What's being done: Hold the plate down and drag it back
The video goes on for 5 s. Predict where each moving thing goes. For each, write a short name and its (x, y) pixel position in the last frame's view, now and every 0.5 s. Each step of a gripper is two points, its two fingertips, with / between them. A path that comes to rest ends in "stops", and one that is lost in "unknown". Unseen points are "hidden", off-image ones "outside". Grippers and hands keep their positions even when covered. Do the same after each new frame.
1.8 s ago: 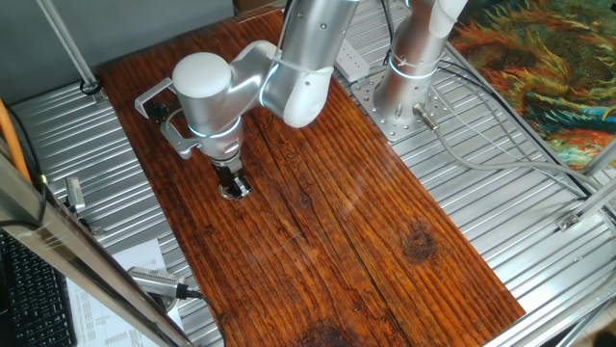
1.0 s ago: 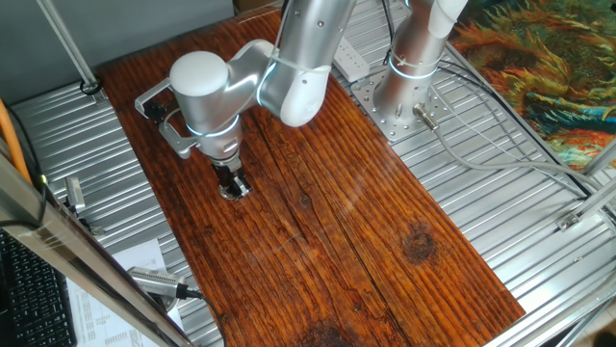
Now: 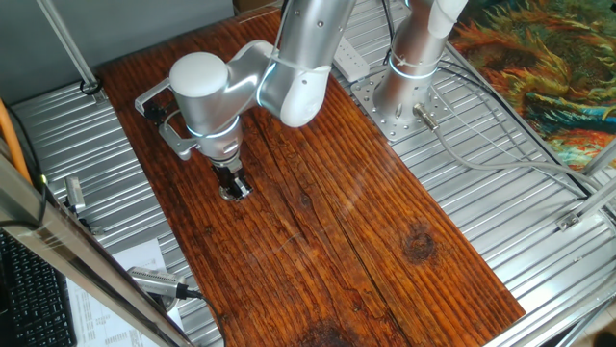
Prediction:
small round metal plate: (234, 189) (234, 189) (234, 189) (234, 190) (235, 191) (236, 194) (237, 198) stops
gripper: (236, 198)/(236, 197) (236, 198)/(236, 198) (236, 198)/(236, 198) (237, 199)/(236, 198) (237, 200)/(236, 199) (239, 205)/(239, 205) (240, 207)/(240, 207) stops

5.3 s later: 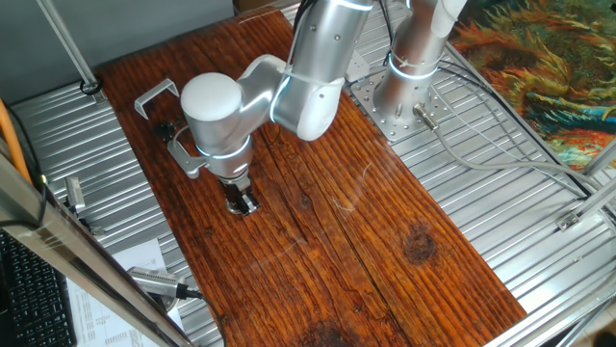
small round metal plate: (240, 202) (241, 206) (242, 208) (243, 210) (244, 212) (246, 214) (246, 216) (248, 218) stops
gripper: (242, 211)/(242, 210) (245, 215)/(245, 214) (246, 217)/(245, 216) (247, 218)/(246, 217) (248, 221)/(248, 220) (250, 222)/(249, 222) (252, 225)/(251, 224) (253, 226)/(253, 226) stops

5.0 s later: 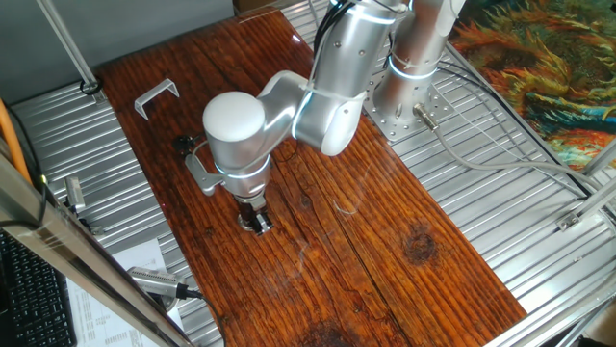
gripper: (256, 229)/(255, 229) (258, 232)/(257, 231) (258, 232)/(257, 231) (258, 232)/(257, 231) (257, 235)/(250, 225) (248, 228)/(240, 217) (242, 223)/(242, 223) stops

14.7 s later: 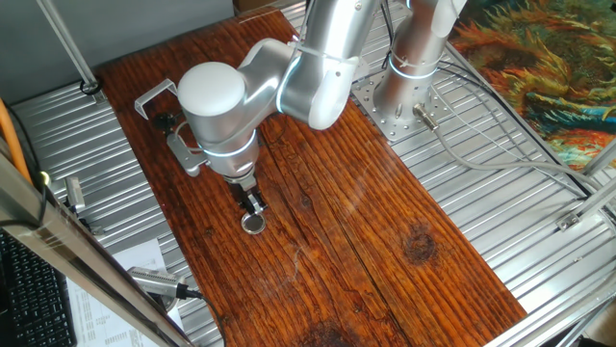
gripper: (249, 210)/(249, 210) (249, 209)/(249, 209) (250, 209)/(250, 209) (250, 209)/(250, 209) (250, 209)/(250, 209) (250, 210)/(250, 210) (250, 210)/(250, 210) (250, 211)/(250, 211) (250, 209)/(250, 209) (239, 183)/(239, 183) (237, 167)/(237, 167)

